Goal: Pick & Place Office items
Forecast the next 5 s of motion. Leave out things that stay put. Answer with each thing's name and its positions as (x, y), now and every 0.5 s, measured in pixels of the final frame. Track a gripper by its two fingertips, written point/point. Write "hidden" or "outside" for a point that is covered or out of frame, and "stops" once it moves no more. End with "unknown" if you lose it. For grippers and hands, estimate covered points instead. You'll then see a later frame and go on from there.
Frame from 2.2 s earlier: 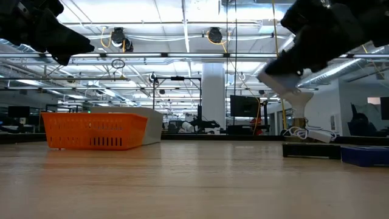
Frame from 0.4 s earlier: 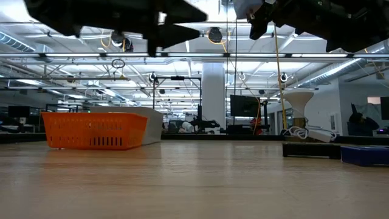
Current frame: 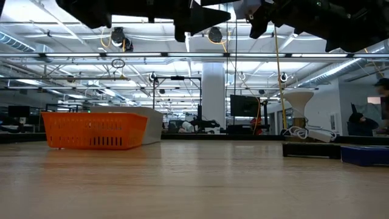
white rectangular box: (247, 5) (247, 4) (247, 5) (247, 6) (246, 8) (246, 9) (231, 4) (198, 8) (165, 31) (137, 59) (132, 70)
robot's left gripper: (231, 16)/outside (237, 16)/outside (246, 29)/(260, 5) (247, 22)/outside (250, 16)/(259, 1) (250, 17)/(259, 1) (242, 2)/outside (206, 5)/outside (157, 54)/(165, 46) (134, 78)/(143, 71) (134, 82)/(144, 73)
robot's right gripper: outside outside outside outside outside outside/(229, 11) outside/(244, 14) (266, 1)/(255, 20) (269, 0)/(258, 20) stops

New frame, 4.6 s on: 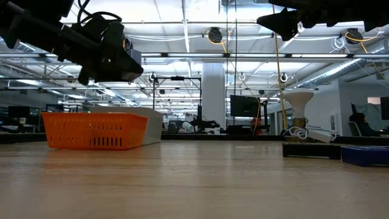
white rectangular box: (131, 65) (132, 72) (132, 82) (132, 96) hidden hidden hidden hidden hidden hidden hidden
robot's left gripper: (134, 78)/(143, 70) (135, 84)/(145, 75) (134, 96)/(146, 91) (127, 107)/(140, 103) (125, 121)/(139, 118) (124, 122)/(139, 119) (124, 122)/(139, 119) (124, 122)/(139, 119) (122, 122)/(140, 119) (131, 104)/(146, 97) (122, 64)/(126, 48)

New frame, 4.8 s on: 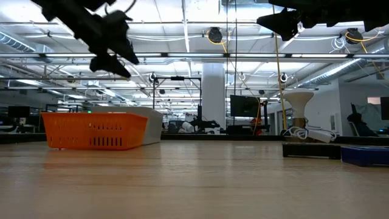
robot's left gripper: (131, 77)/(138, 65) (118, 46)/(116, 29) (120, 40)/(113, 23) (106, 42)/(94, 23) (96, 25)/(78, 4) stops
robot's right gripper: (269, 1)/(258, 21) outside/(259, 18) outside outside outside outside outside outside outside outside outside

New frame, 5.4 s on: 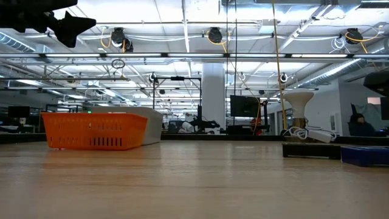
small red box: hidden hidden hidden hidden hidden (376, 57) (323, 62) (274, 66) (256, 59) (259, 47) (264, 32)
robot's left gripper: (96, 23)/(77, 3) (96, 23)/(77, 3) (96, 23)/(77, 3) (96, 23)/(77, 3) (96, 23)/(77, 3) (96, 23)/(77, 3) (96, 23)/(77, 3) (96, 22)/(77, 2) (97, 7)/outside outside (141, 25)/outside
robot's right gripper: outside outside outside outside outside outside/(384, 73) (321, 65)/(317, 70) (274, 77)/(275, 79) (255, 60)/(253, 65) (262, 58)/(258, 64) (266, 36)/(260, 44)

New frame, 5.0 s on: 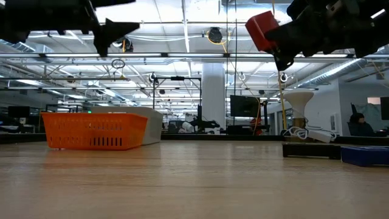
small red box: (264, 32) (264, 32) (255, 27) (244, 25) (228, 26) (219, 26) stops
robot's left gripper: (141, 25)/outside (189, 11)/outside (209, 24)/(217, 6) (209, 30)/(217, 12) (209, 31)/(217, 11) (209, 32)/(217, 13) (209, 34)/(216, 17) (209, 34)/(216, 17) (210, 31)/(215, 21) (210, 31)/(215, 22) (210, 26)/(215, 14)
robot's right gripper: (266, 36)/(260, 44) (265, 36)/(260, 44) (257, 39)/(253, 46) (237, 29)/(235, 37) (218, 32)/(217, 40) stops

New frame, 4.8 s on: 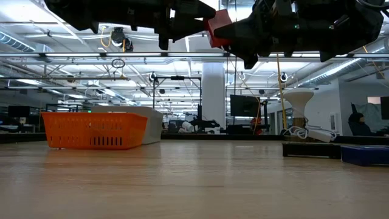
small red box: (220, 29) (220, 29) (220, 29) (218, 29) (216, 29) (197, 36) (166, 49) (141, 71) (125, 106) hidden hidden
robot's left gripper: (210, 26)/(215, 14) (212, 25)/(216, 13) (212, 29)/(215, 20) (212, 28)/(215, 21) (212, 29)/(215, 21) (196, 21)/(200, 15) (165, 26)/(169, 22) (132, 72)/(136, 69) (120, 103)/(124, 100) (120, 113)/(125, 109) (119, 116)/(125, 112)
robot's right gripper: (218, 35)/(216, 42) (218, 35)/(217, 42) (218, 35)/(216, 43) (218, 35)/(217, 43) (219, 38)/(217, 48) (235, 35)/(230, 49) (241, 34)/(236, 48) stops

